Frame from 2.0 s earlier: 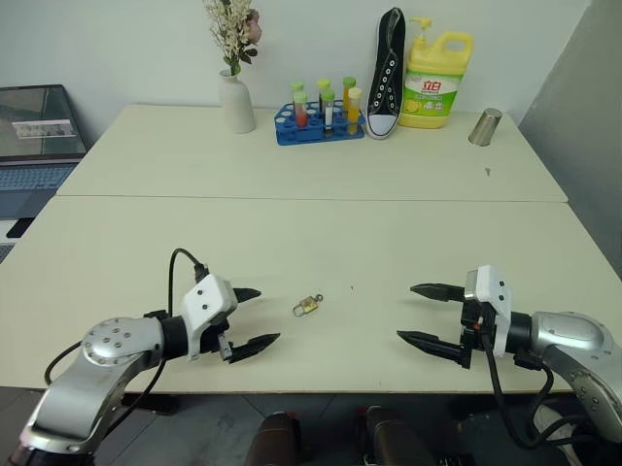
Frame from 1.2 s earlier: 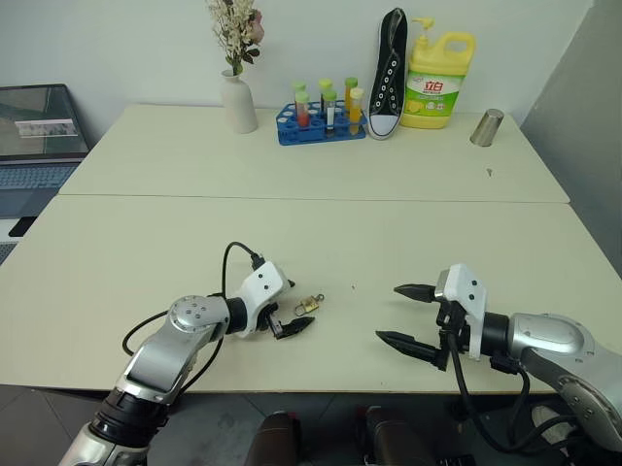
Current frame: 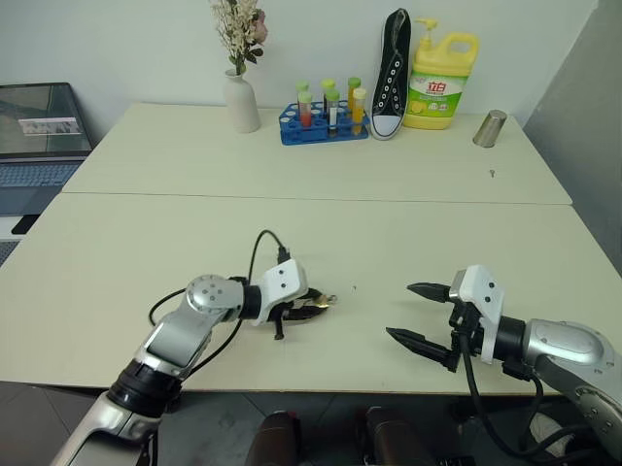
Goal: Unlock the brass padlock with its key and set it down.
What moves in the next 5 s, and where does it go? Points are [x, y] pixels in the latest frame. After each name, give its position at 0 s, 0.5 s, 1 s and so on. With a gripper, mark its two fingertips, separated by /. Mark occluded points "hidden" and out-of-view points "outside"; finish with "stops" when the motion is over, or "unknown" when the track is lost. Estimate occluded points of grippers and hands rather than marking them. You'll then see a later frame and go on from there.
brass padlock: [318, 302] [333, 270] [343, 256] [355, 246] [362, 241] [365, 238] [363, 237] [362, 258] [351, 250] [353, 246] [353, 245]
small silver key: [331, 299] [350, 268] [361, 256] [374, 247] [381, 243] [384, 241] [381, 240] [377, 262] [366, 253] [369, 248] [369, 246]
left gripper: [324, 295]/[327, 308] [343, 262]/[343, 278] [354, 247]/[353, 265] [367, 236]/[364, 255] [373, 231]/[370, 251] [377, 229]/[373, 249] [375, 227]/[371, 248] [371, 249]/[365, 267] [361, 242]/[355, 259] [362, 237]/[358, 255] [362, 235]/[358, 253]
right gripper: [406, 286]/[386, 328] [412, 284]/[389, 324] [403, 262]/[382, 304] [398, 247]/[379, 284] [390, 234]/[373, 267] [384, 237]/[379, 248] [378, 238]/[376, 243] [389, 215]/[388, 217] [381, 239]/[379, 243] [375, 237]/[366, 252] [371, 239]/[364, 250]

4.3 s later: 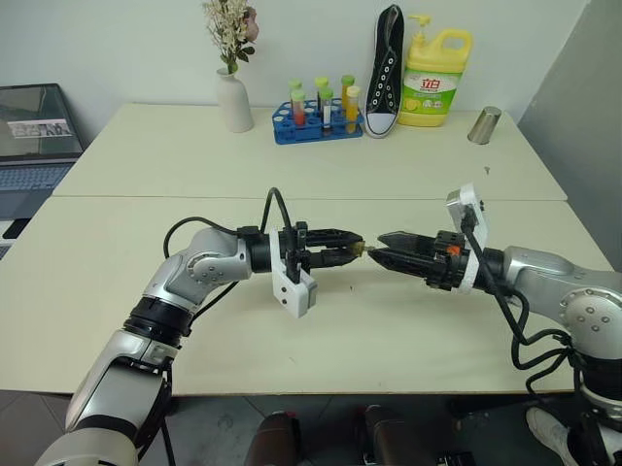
right gripper: [377, 237]/[367, 252] [372, 238]/[363, 252] [368, 242]/[365, 247] [369, 240]/[364, 248] [370, 237]/[363, 249] [369, 238]/[364, 248] [367, 239]/[364, 243] [365, 239]/[363, 242] [362, 241]/[360, 244] [359, 238]/[349, 252] [356, 240]/[346, 254]

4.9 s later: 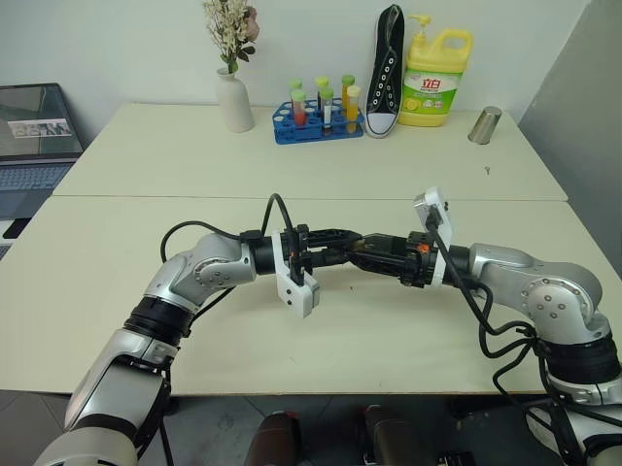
brass padlock: [354, 245] [354, 245] [354, 245] [356, 245] [356, 246] [357, 247] [357, 248] [358, 249] [359, 250] [359, 256] [354, 275]
left gripper: [363, 236]/[357, 254] [357, 234]/[353, 266] [352, 232]/[350, 277] [351, 228]/[353, 275] [350, 238]/[352, 265] [349, 248]/[350, 254] [350, 255]/[352, 255] [352, 252]/[353, 250] [354, 247]/[355, 244] [342, 250]/[343, 256] [320, 263]/[317, 292]
right gripper: [356, 240]/[345, 254] [357, 241]/[349, 254] [359, 243]/[353, 253] [362, 243]/[357, 252] [362, 244]/[357, 253] [362, 245]/[358, 254] [364, 245]/[358, 255] [364, 247]/[359, 257] [364, 249]/[359, 259] [364, 256]/[358, 265] [359, 276]/[354, 284]

